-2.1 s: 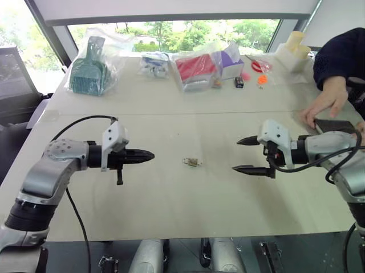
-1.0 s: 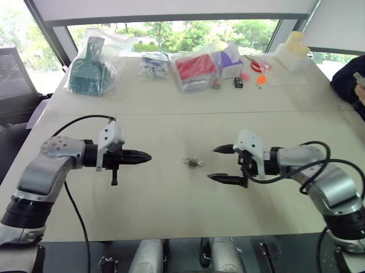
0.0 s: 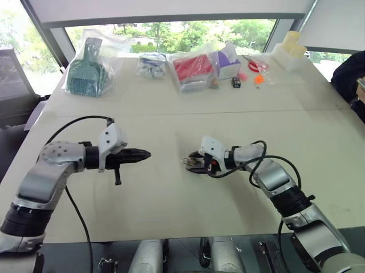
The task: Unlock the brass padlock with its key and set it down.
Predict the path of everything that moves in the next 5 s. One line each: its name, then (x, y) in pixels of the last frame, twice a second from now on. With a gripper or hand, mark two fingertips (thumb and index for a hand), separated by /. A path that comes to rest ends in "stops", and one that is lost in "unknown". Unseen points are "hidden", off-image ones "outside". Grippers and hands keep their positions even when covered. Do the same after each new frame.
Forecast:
brass padlock: (190, 162) (190, 154) (185, 148) (184, 151) (184, 151) (184, 151) (182, 150) (175, 143) stops
small silver key: (198, 164) (200, 155) (194, 149) (193, 153) (192, 153) (193, 153) (191, 151) (184, 144) stops
dark smartphone: (363, 85) (363, 85) (362, 90) (361, 91) (361, 92) (361, 94) (360, 95) stops
left gripper: (151, 154)/(151, 155) (157, 143)/(157, 144) (166, 146)/(166, 148) (169, 147)/(169, 153) (182, 139)/(181, 162) (189, 143)/(187, 165) (185, 147)/(186, 155) (177, 140)/(178, 148) stops
right gripper: (189, 156)/(186, 169) (189, 148)/(188, 156) (184, 142)/(182, 154) (190, 139)/(186, 163) (207, 141)/(201, 166) (210, 143)/(202, 168) (209, 143)/(201, 168) (194, 135)/(189, 162) (183, 128)/(181, 150) (183, 134)/(181, 149) (183, 140)/(182, 147)
human hand on the right: (362, 89)/(358, 92) (363, 90)/(359, 93) (361, 96)/(357, 93) (360, 97)/(356, 94) (361, 98)/(356, 95) (361, 100)/(356, 96) (361, 102)/(356, 98) outside outside outside outside

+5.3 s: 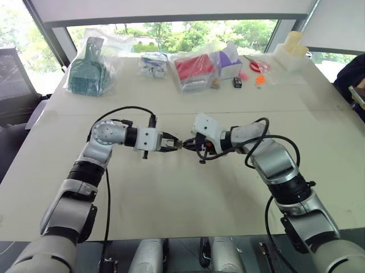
brass padlock: (175, 144) (176, 145) (178, 139) (177, 136) (176, 138) (175, 138) (175, 137) stops
small silver key: (185, 144) (186, 146) (187, 139) (186, 135) stops
dark smartphone: (358, 97) (357, 96) (357, 96) (355, 95) (353, 94) (352, 94) (350, 94) (353, 89) (354, 85) (356, 96) (353, 100)
left gripper: (179, 140)/(177, 149) (180, 141)/(178, 150) (180, 135)/(180, 143) (178, 133)/(180, 141) (177, 134)/(178, 143) (176, 135)/(178, 143) (173, 126)/(178, 142) (165, 114)/(170, 128) (168, 125)/(169, 129) (171, 135)/(171, 137) (167, 134)/(167, 135)
right gripper: (182, 144)/(182, 146) (183, 145)/(183, 148) (185, 136)/(185, 142) (185, 122)/(185, 140) (178, 120)/(180, 143) (174, 129)/(178, 142) (176, 133)/(180, 140) stops
human hand on the left: (356, 89)/(358, 101) (356, 89)/(358, 101) (356, 87)/(358, 101) (353, 86)/(356, 101) (351, 85)/(354, 101) (349, 85)/(354, 101) (346, 84)/(351, 102) (349, 81)/(352, 98) (354, 80)/(355, 97) (353, 86)/(356, 106) (347, 88)/(353, 112)
human hand on the right: outside (364, 104)/(360, 106) (364, 103)/(361, 105) (363, 103)/(359, 105) (362, 103)/(357, 104) (361, 104)/(355, 104) (360, 104)/(351, 104) (361, 101)/(353, 100) (362, 98)/(355, 97) (364, 110)/(357, 109) (362, 116)/(353, 113)

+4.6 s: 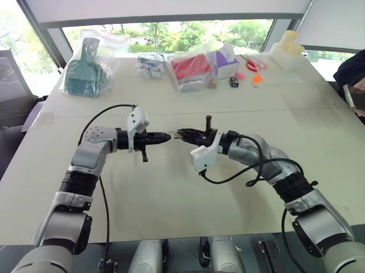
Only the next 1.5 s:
brass padlock: (175, 135) (176, 136) (182, 142) (183, 144)
small silver key: (184, 135) (185, 137) (191, 145) (191, 148)
dark smartphone: (356, 98) (353, 100) (353, 101) (351, 107)
left gripper: (171, 136)/(171, 138) (165, 136)/(165, 138) (157, 145)/(157, 147) (156, 146)/(156, 148)
right gripper: (177, 131)/(180, 139) (178, 132)/(182, 140) (188, 133)/(191, 146) (203, 129)/(203, 154)
human hand on the left: (352, 88)/(356, 108) (347, 88)/(353, 112) (347, 89)/(352, 114) (344, 94)/(350, 118)
human hand on the right: (364, 113)/(358, 112) (362, 116)/(353, 113) (362, 118)/(353, 115) (363, 121)/(352, 120)

